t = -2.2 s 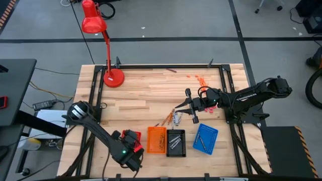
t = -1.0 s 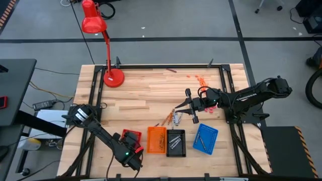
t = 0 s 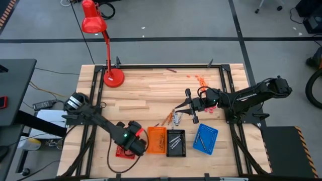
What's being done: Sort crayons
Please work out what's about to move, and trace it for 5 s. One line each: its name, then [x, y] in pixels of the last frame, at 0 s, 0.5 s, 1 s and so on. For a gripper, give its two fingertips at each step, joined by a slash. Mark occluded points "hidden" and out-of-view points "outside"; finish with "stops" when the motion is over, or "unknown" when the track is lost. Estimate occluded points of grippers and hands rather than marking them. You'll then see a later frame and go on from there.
orange basket: [156, 140] [156, 140] [156, 140] [157, 140] [157, 144] [157, 147] stops
robot's left gripper: [133, 134]/[135, 136] [142, 125]/[144, 127] [153, 116]/[154, 119] [156, 121]/[156, 124] [155, 128]/[156, 131] [154, 125]/[155, 128] [154, 126]/[154, 128] [154, 127]/[154, 127] [154, 126]/[154, 126] [153, 124]/[153, 124] [141, 131]/[142, 132]

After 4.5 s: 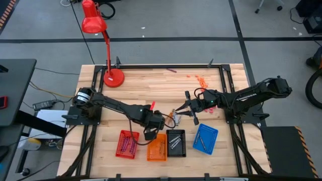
robot's left gripper: [153, 124]/[153, 124] [141, 131]/[142, 132] [132, 139]/[133, 140] [127, 138]/[127, 138] [128, 139]/[129, 140] [128, 139]/[129, 140] [133, 139]/[135, 142] [141, 128]/[144, 131] [159, 119]/[160, 122] [166, 113]/[168, 116] [166, 116]/[168, 119]

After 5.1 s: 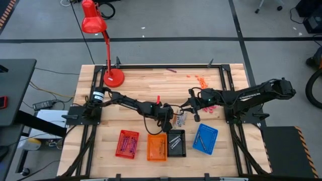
gray crayon: [185, 119] [194, 121] hidden hidden hidden [200, 123] stops
robot's left gripper: [166, 116]/[167, 119] [165, 118]/[165, 118] [163, 117]/[163, 117] [163, 122]/[164, 123] [160, 139]/[160, 140] [157, 145]/[158, 146] [159, 140]/[162, 143] [164, 128]/[166, 132] [169, 114]/[170, 118] [170, 96]/[170, 100] [174, 94]/[174, 98]
robot's right gripper: [180, 110]/[179, 108] [187, 112]/[187, 110] [193, 112]/[193, 110] [193, 110]/[193, 108] [192, 110]/[193, 108] [191, 110]/[191, 108] [190, 111]/[190, 109] [188, 109]/[188, 107] [184, 99]/[184, 97] [183, 96]/[184, 94] [191, 102]/[192, 101]

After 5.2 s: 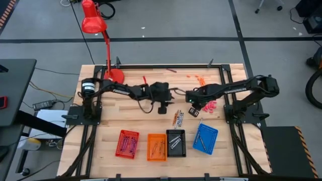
gray crayon: [200, 123] [200, 123] [200, 123] [200, 122] [188, 114] [184, 114] [182, 117] [182, 118] [181, 117] [180, 116] [177, 135]
robot's left gripper: [174, 99]/[174, 103] [171, 110]/[171, 114] [168, 122]/[166, 126] [164, 126]/[162, 130] [164, 125]/[162, 129] [163, 123]/[162, 127] [164, 122]/[162, 127] [164, 123]/[162, 127] [164, 123]/[162, 127] [164, 121]/[162, 125] [162, 116]/[161, 121]
robot's right gripper: [194, 107]/[195, 105] [198, 118]/[201, 116] [200, 122]/[203, 120] [201, 123]/[204, 122] [191, 110]/[194, 108] [183, 106]/[187, 104] [185, 108]/[188, 107] [184, 112]/[188, 111] [185, 113]/[187, 112] [180, 111]/[181, 111] [169, 129]/[170, 129]

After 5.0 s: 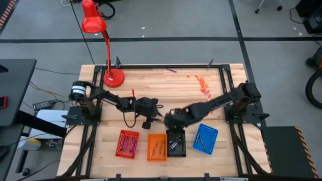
gray crayon: [177, 135] hidden hidden hidden [175, 143] stops
gray crayon: hidden [181, 120] [181, 120] [181, 120] [181, 120] hidden hidden hidden hidden [189, 121] [189, 121]
robot's right gripper: [169, 129]/[170, 129] [173, 139]/[172, 138] [172, 144]/[172, 142] [176, 145]/[175, 143] [174, 134]/[173, 131] [180, 124]/[179, 121] [181, 117]/[182, 115] [184, 120]/[185, 119] stops

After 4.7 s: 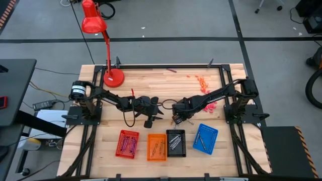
gray crayon: [189, 121] [189, 121] [189, 121] [190, 121] [190, 121] hidden hidden hidden hidden [176, 142] [176, 142]
robot's left gripper: [164, 115]/[163, 119] [164, 115]/[163, 119] [164, 115]/[163, 119] [164, 115]/[163, 119] [164, 115]/[163, 119] [164, 111]/[163, 115] [164, 113]/[163, 117] [164, 113]/[163, 117] [167, 110]/[167, 115] [168, 97]/[168, 101] [166, 88]/[167, 92]
robot's right gripper: [183, 119]/[185, 117] [184, 118]/[186, 117] [187, 120]/[189, 118] [188, 120]/[188, 119] [186, 119]/[186, 118] [175, 128]/[176, 127] [174, 137]/[174, 137] [175, 138]/[174, 137] [182, 132]/[181, 131] [183, 123]/[182, 122] [180, 106]/[181, 105]

